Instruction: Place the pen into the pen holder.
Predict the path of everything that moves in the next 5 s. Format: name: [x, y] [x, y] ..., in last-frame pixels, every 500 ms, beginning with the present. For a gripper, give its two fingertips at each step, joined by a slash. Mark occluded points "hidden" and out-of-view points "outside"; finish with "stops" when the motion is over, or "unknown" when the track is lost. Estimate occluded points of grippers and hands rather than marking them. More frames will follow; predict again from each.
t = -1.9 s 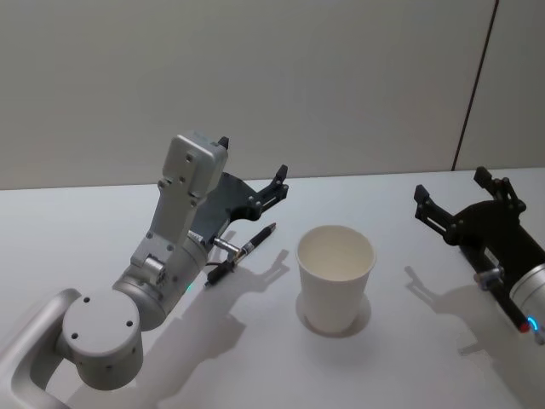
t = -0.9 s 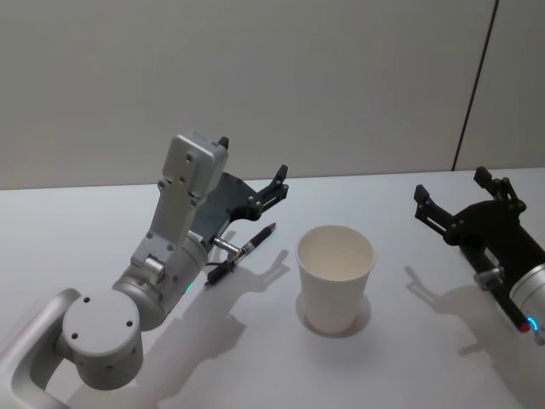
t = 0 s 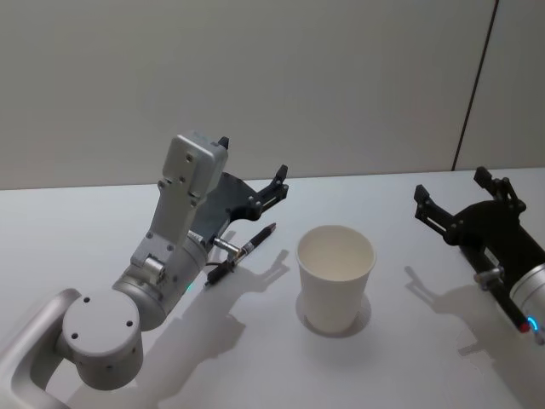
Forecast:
robot's right gripper: [419, 189]/[477, 171] [419, 189]/[477, 171] [418, 189]/[475, 170] [427, 196]/[481, 176] [487, 202]/[542, 185] [493, 213]/outside [464, 227]/[514, 214] [451, 243]/[499, 229] [436, 253]/[483, 240] [433, 253]/[476, 242] [433, 254]/[471, 244]

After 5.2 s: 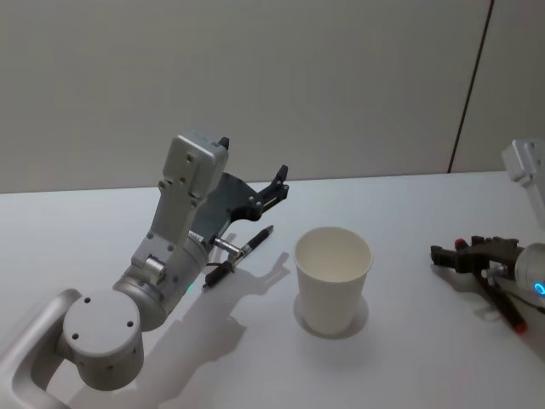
black marker with red ends: [494, 285] [494, 285] [494, 285] [494, 285] [494, 285] [495, 285] [493, 285] [489, 286] [480, 252] [470, 193] [464, 128]
robot's right gripper: [433, 254]/[470, 244] [435, 255]/[467, 246] [437, 255]/[465, 247] [439, 254]/[462, 248] [441, 254]/[460, 249] [444, 253]/[458, 250] [447, 253]/[456, 250] [448, 252]/[456, 250] [440, 221]/[449, 219] [434, 154]/[443, 152] [429, 72]/[439, 69]

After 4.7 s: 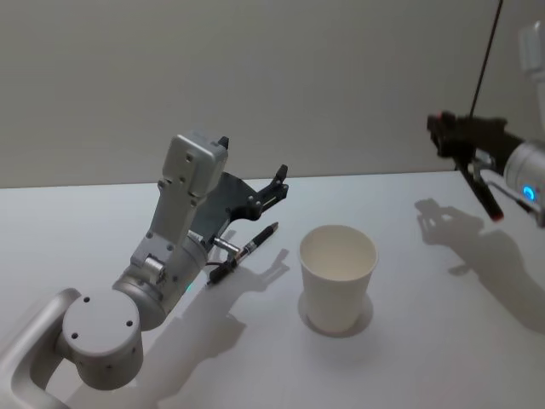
black marker with red ends: [467, 166] [462, 102] [431, 103] [392, 105] [368, 115] [360, 136] [345, 144] [329, 141] [330, 158] [330, 174] [324, 191]
robot's right gripper: [432, 125]/[441, 122] [429, 48]/[439, 45] [399, 45]/[408, 42] [354, 46]/[363, 42] [322, 49]/[329, 45] [324, 86]/[332, 82] [303, 83]/[311, 78] [277, 81]/[285, 74] [286, 103]/[295, 95] [288, 118]/[297, 110] [282, 138]/[291, 131]

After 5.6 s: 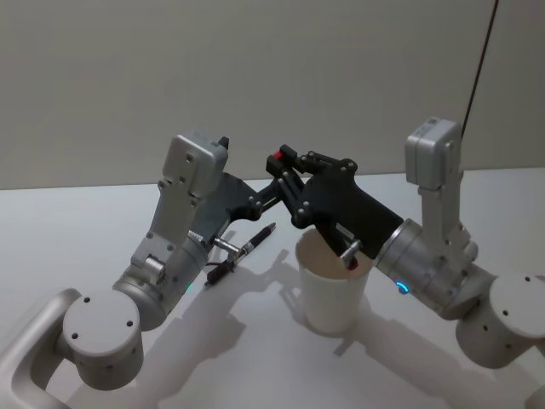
black marker with red ends: [315, 210] [313, 216] [312, 227] [308, 244] [308, 257] stops
robot's right gripper: [271, 159]/[279, 152] [268, 165]/[277, 158] [270, 178]/[279, 170] [259, 189]/[286, 165] [274, 172]/[321, 129] [372, 108]/[427, 69] [398, 102]/[455, 67] [410, 158]/[467, 135] [419, 189]/[477, 170] stops

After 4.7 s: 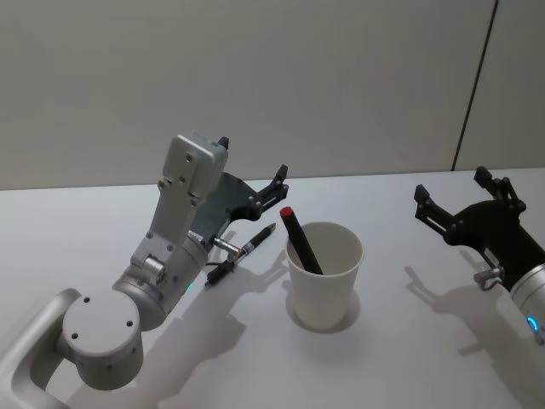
robot's left gripper: [226, 144]/[281, 171] [221, 147]/[275, 174] [194, 157]/[241, 185] [190, 173]/[233, 199] [197, 192]/[240, 217] [201, 209]/[245, 234] [205, 221]/[249, 246] [215, 231]/[258, 257] [223, 236]/[265, 262] [228, 239]/[267, 262] [233, 243]/[263, 260]

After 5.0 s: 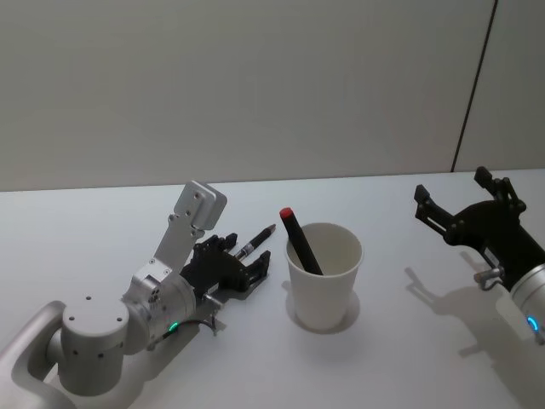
black ballpoint pen: [240, 255] [240, 255] [240, 255] [240, 255] [240, 255] [240, 256] [240, 256] [235, 247] [226, 231] [208, 187] [197, 158]
robot's left gripper: [233, 243]/[263, 260] [235, 244]/[260, 259] [236, 246]/[257, 258] [238, 247]/[255, 257] [240, 249]/[252, 256] [241, 250]/[250, 256] [242, 251]/[248, 255] [241, 250]/[247, 254] [227, 224]/[234, 228] [207, 180]/[215, 184] [190, 124]/[199, 128]
robot's right gripper: [419, 189]/[477, 171] [419, 189]/[477, 171] [419, 189]/[477, 171] [419, 189]/[477, 171] [419, 189]/[477, 171] [419, 189]/[477, 171] [419, 189]/[477, 171] [419, 189]/[477, 171] [419, 189]/[477, 171] [419, 189]/[477, 171] [417, 164]/[475, 149]

